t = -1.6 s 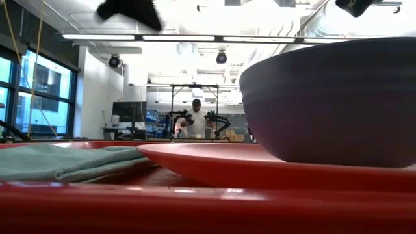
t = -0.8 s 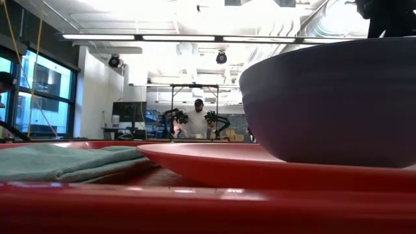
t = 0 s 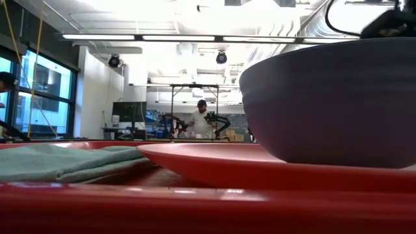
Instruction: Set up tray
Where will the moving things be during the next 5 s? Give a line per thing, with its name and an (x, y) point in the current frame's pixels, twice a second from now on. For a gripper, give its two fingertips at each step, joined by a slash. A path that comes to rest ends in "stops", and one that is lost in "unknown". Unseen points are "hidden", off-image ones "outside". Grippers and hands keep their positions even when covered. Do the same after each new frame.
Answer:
grey-handled knife: hidden hidden hidden hidden hidden hidden hidden hidden hidden (348, 29) (323, 1)
robot's right gripper: outside outside outside (406, 146)/outside (414, 164)/outside outside outside (407, 154)/(411, 155) (397, 110)/(400, 111) (340, 28)/(342, 29) outside

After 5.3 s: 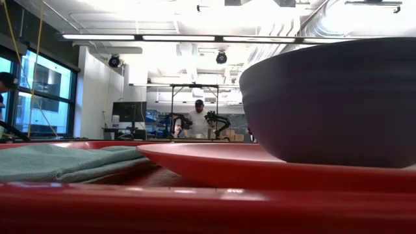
grey-handled knife: hidden hidden hidden hidden (119, 17) (100, 24) (70, 38) (56, 59) (51, 84) (44, 102) (62, 115)
robot's right gripper: outside outside outside outside outside (117, 4)/(120, 8) (96, 16)/(101, 20) (59, 46)/(65, 50) (74, 63)/(80, 67) (70, 70)/(77, 74) (75, 84)/(80, 87)

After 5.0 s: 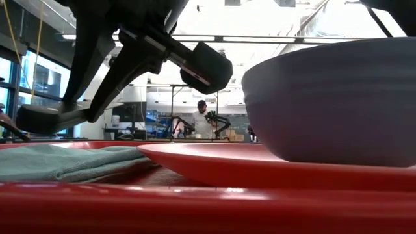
grey-handled knife: (62, 115) (36, 155) (41, 158) stops
robot's left gripper: outside outside outside outside outside outside outside outside (88, 42)/(89, 42) (132, 43)/(133, 36) (128, 85)/(133, 82)
robot's right gripper: (75, 84)/(80, 87) (48, 117)/(55, 121) (26, 105)/(54, 121) (7, 78)/(48, 105) (104, 12)/(127, 31) outside outside/(228, 1) outside outside outside outside

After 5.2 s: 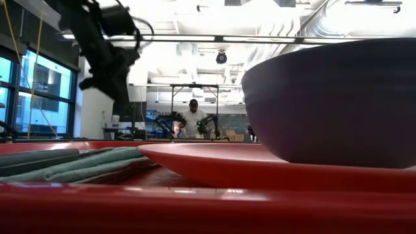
fork with pale handle: hidden hidden hidden hidden hidden hidden (104, 125) (121, 57) hidden hidden (129, 46)
robot's left gripper: (124, 104)/(129, 102) (114, 119)/(119, 117) (99, 122)/(105, 120) (93, 138)/(106, 134) (92, 151)/(104, 149) (90, 157)/(91, 157) (117, 134)/(118, 134) (134, 64)/(134, 63) outside outside (160, 35)/(161, 34)

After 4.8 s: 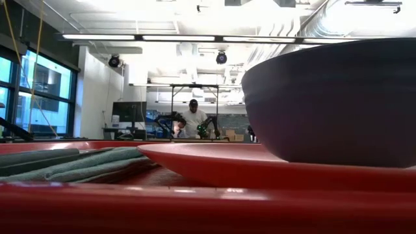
fork with pale handle: hidden (112, 38) (88, 33) (88, 58) (89, 94) (93, 122) (93, 132) (90, 133) (94, 133) (95, 152) (95, 157)
robot's left gripper: outside (155, 64)/(157, 63) (127, 51)/(129, 50) (135, 81)/(137, 80) (133, 106)/(135, 106) (139, 129)/(141, 129) (133, 135)/(135, 135) (129, 135)/(131, 135) (131, 135)/(138, 135) (131, 135)/(143, 135) (123, 133)/(124, 133)

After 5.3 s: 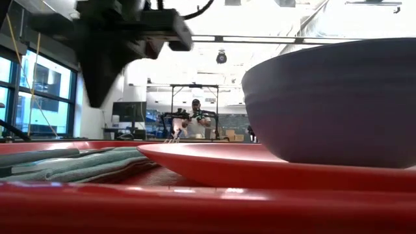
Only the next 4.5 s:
grey-handled knife: (43, 159) (43, 159) (43, 159) (42, 159) (42, 159) (41, 158) (40, 158) (38, 157) (36, 157) (31, 159)
robot's left gripper: (96, 107)/(96, 107) (83, 108)/(88, 108) (92, 109)/(109, 109) (66, 138)/(91, 140) (56, 131)/(76, 135) (47, 131)/(67, 135) (50, 154)/(72, 158) (47, 146)/(66, 151) (41, 141)/(61, 147) (40, 165)/(62, 170)

